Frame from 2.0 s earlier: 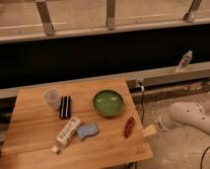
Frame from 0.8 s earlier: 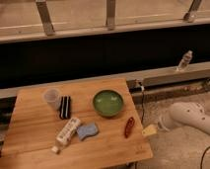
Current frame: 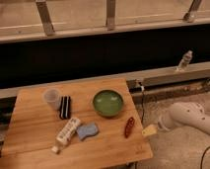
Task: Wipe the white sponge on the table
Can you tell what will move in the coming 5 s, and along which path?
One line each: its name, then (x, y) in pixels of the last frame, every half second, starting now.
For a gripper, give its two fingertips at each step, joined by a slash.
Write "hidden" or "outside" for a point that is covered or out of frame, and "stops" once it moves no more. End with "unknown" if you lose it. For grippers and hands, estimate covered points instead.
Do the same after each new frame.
robot's right gripper: (142, 132)/(159, 124) (142, 129)/(157, 120) (123, 124)/(136, 110) (121, 124)/(134, 109) (122, 120)/(135, 106) (105, 117)/(117, 99) (88, 120)/(102, 102) (87, 124)/(99, 105) (83, 129)/(95, 110) (83, 132)/(94, 115) (81, 136)/(93, 119)

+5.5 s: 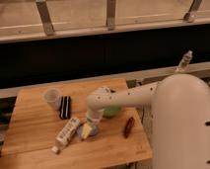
light blue sponge: (88, 131) (89, 133) (90, 135) (91, 137) (91, 131) (90, 126) (85, 130) (92, 136) (101, 133) (93, 131) (87, 134)
robot's right gripper: (84, 136)/(94, 121) (87, 131)/(91, 126) (94, 128)/(95, 127) (97, 128)/(97, 127) (98, 119)/(99, 118) (97, 117)/(98, 116) (88, 120)/(89, 119) (97, 127)/(97, 126) (109, 123)/(110, 122) (98, 119)/(99, 118) (87, 128)/(88, 127)

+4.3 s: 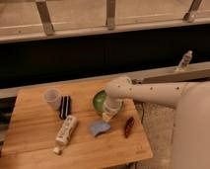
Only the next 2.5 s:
light blue sponge: (100, 128) (84, 134) (92, 134) (98, 134) (94, 136) (91, 137)
robot's right gripper: (106, 119)/(107, 118) (90, 123)/(90, 122) (92, 131)/(93, 130) (104, 122)/(105, 121) (99, 122)/(101, 118) (92, 134)/(100, 119)

